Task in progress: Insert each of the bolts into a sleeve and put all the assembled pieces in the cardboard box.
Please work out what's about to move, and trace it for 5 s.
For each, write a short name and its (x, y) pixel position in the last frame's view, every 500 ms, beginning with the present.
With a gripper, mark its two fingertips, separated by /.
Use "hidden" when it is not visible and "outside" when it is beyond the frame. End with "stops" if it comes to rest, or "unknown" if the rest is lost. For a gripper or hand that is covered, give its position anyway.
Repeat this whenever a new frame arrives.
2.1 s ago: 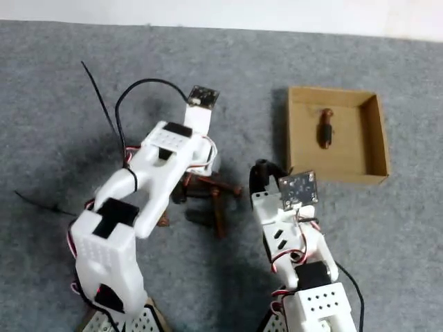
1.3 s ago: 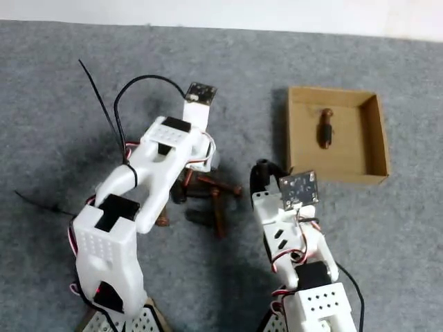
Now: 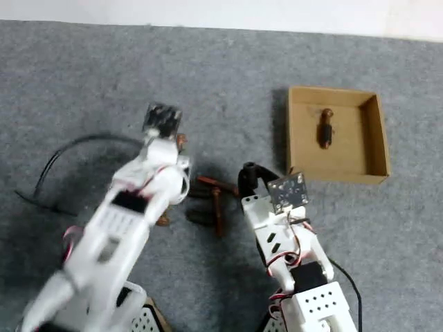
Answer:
copper bolt: (179, 154) (179, 150) (188, 146) (200, 149) (205, 151) (200, 150) (184, 143) (185, 144) (192, 148) (201, 160) (205, 168)
black sleeve: (251, 175) (232, 178) (217, 176) (217, 176) (218, 176) (216, 172) (211, 171) (209, 173) (209, 175) (211, 176) (212, 177)
left gripper: (174, 146)/(184, 149) (175, 146)/(187, 149) (181, 141)/(196, 144) (191, 144)/(207, 144) (191, 146)/(209, 145) (187, 144)/(204, 143) (174, 138)/(188, 135) (174, 138)/(189, 135) (179, 142)/(193, 139) (190, 152)/(203, 150) (194, 158)/(207, 156)
right gripper: (242, 171)/(258, 167) (223, 175)/(237, 168) (208, 174)/(221, 166) (208, 174)/(222, 166) (209, 173)/(223, 165) (207, 172)/(224, 159) (202, 170)/(216, 160) (199, 173)/(213, 162) (199, 175)/(213, 163) (202, 177)/(219, 164) (204, 179)/(222, 166)

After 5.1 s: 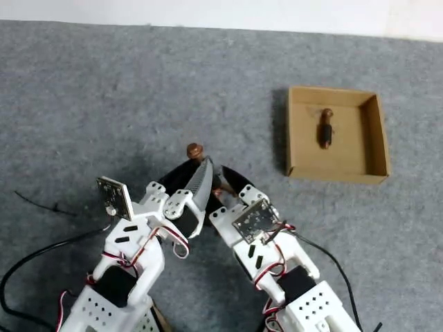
copper bolt: (206, 169) (210, 170) (213, 171) (217, 172) (239, 166) (261, 160) (293, 140) (306, 132) (311, 135) stops
black sleeve: (213, 178) (215, 177) (217, 176) (219, 175) (240, 167) (261, 160) (293, 139) (306, 129) (312, 130) hidden (315, 131)
left gripper: (195, 159)/(208, 157) (188, 156)/(208, 154) (181, 153)/(209, 151) (174, 150)/(210, 148) (150, 149)/(172, 148) (127, 148)/(134, 148) (126, 153)/(129, 154) (125, 151)/(129, 152) stops
right gripper: (204, 179)/(222, 166) (206, 178)/(223, 165) (207, 176)/(224, 163) (209, 175)/(225, 162) (231, 165)/(246, 156) (252, 154)/(268, 150) (284, 132)/(300, 130) (298, 124)/(314, 123) (304, 127)/(320, 127) (305, 121)/(327, 125) (270, 131)/(296, 131)

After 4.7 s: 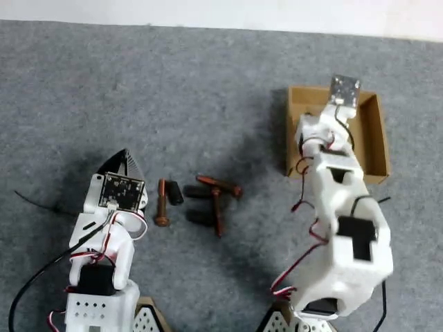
black sleeve: (198, 192) (198, 192) (198, 192) (198, 192) (198, 192) (198, 192) hidden (198, 192) (198, 192) (202, 193) (208, 196)
right gripper: (305, 118)/(331, 123) (246, 140)/(273, 136) (227, 163)/(249, 156) (206, 185)/(224, 175) (197, 192)/(213, 179) (197, 192)/(213, 179) (190, 197)/(204, 181) (189, 199)/(201, 182) (192, 199)/(200, 184) (198, 199)/(205, 187) (204, 201)/(213, 189)

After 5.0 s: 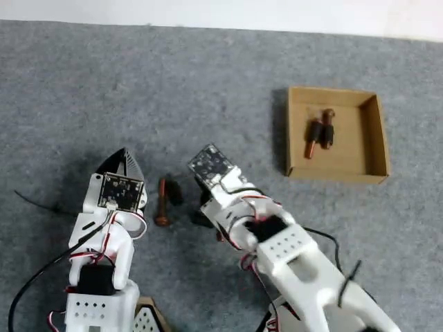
black sleeve: (208, 196) (259, 203) (262, 220) hidden hidden hidden hidden hidden hidden hidden hidden
left gripper: (123, 148)/(127, 149) (123, 147)/(127, 148) (123, 147)/(127, 148) (123, 147)/(127, 148) (123, 147)/(127, 148) (123, 147)/(127, 148) (123, 147)/(127, 148) (123, 147)/(127, 148) (123, 147)/(127, 148) (123, 146)/(126, 146) (136, 148)/(140, 150)
right gripper: (204, 201)/(213, 189) (254, 207)/(264, 198) (258, 225)/(269, 215) (262, 226)/(274, 216) (263, 225)/(274, 216) (263, 226)/(274, 216) (263, 226)/(274, 216) (264, 224)/(276, 214) (264, 214)/(277, 207) (264, 205)/(278, 199) (264, 203)/(278, 197)

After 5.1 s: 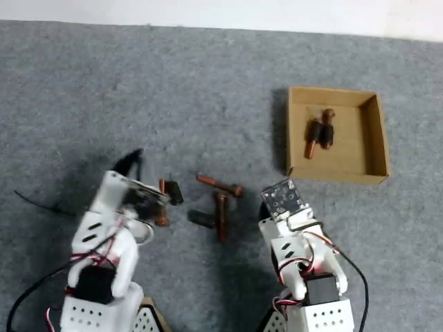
copper bolt: (220, 185) (220, 185) hidden hidden hidden hidden hidden hidden hidden (163, 142) (183, 148)
black sleeve: hidden hidden hidden hidden (292, 191) (292, 191) (292, 190) (281, 181) (251, 170) (214, 176) (208, 177)
copper bolt: (221, 216) (221, 216) (222, 216) (223, 216) (223, 214) (221, 209) (220, 207) (219, 207) (219, 207) (219, 207) hidden
left gripper: (140, 149)/(143, 151) (192, 155)/(196, 158) (205, 162)/(207, 174) (218, 170)/(218, 190) (226, 176)/(224, 197) (226, 179)/(224, 193) (212, 165)/(213, 175) (184, 142)/(192, 149) (164, 135)/(177, 139) (155, 134)/(171, 137) (173, 141)/(190, 144)
right gripper: (264, 203)/(278, 196) (264, 203)/(278, 196) (272, 198)/(287, 193) (280, 193)/(295, 190) (285, 190)/(300, 187) (285, 190)/(300, 187) (285, 190)/(299, 186) (273, 181)/(288, 177) (243, 172)/(258, 166) (207, 180)/(220, 170) (202, 181)/(215, 171)

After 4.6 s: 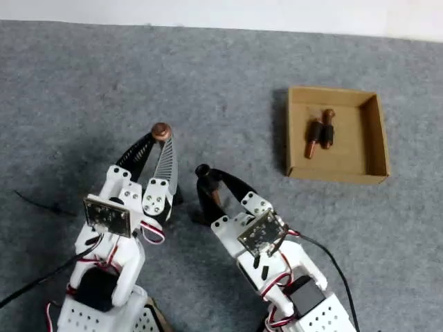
copper bolt: (163, 142) (188, 150) (213, 158) (186, 144) (189, 148) (196, 151) (203, 154) stops
black sleeve: (206, 178) (209, 177) (212, 176) (219, 173) (218, 175) (218, 176) (218, 176) (218, 176) (217, 176) (213, 176) (213, 175)
left gripper: (153, 134)/(170, 136) (178, 142)/(196, 146) (204, 150)/(221, 156) (170, 137)/(187, 134) (174, 139)/(190, 138) (180, 142)/(197, 141) (187, 145)/(204, 144) (185, 144)/(202, 143) (183, 143)/(199, 142) (185, 144)/(202, 143) (188, 146)/(205, 145)
right gripper: (199, 181)/(213, 171) (202, 181)/(216, 170) (206, 180)/(219, 170) (213, 177)/(226, 167) (210, 179)/(224, 169) (210, 179)/(224, 169) (210, 180)/(224, 169) (210, 180)/(224, 169) (210, 180)/(224, 169) (205, 179)/(219, 167) (205, 178)/(219, 166)

